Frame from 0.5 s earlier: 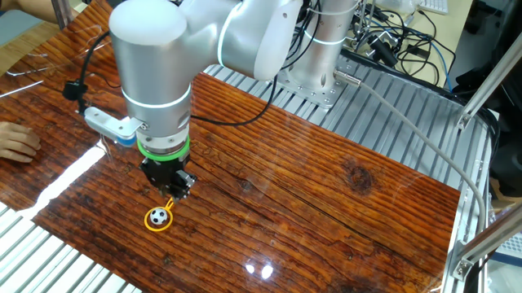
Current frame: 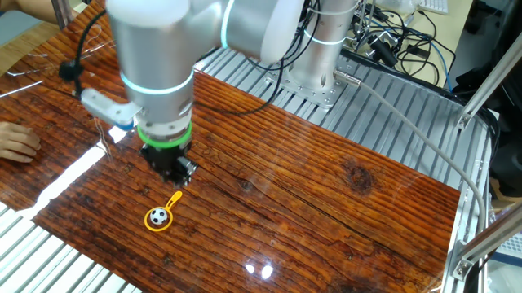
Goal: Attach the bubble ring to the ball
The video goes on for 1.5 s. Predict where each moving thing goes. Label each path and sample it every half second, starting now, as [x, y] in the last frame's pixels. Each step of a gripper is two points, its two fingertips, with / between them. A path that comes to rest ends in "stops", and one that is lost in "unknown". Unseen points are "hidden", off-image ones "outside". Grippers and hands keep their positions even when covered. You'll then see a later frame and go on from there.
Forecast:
black robot gripper: [165, 181]/[177, 187] [166, 157]/[176, 163] [168, 145]/[179, 151] [170, 135]/[181, 141]

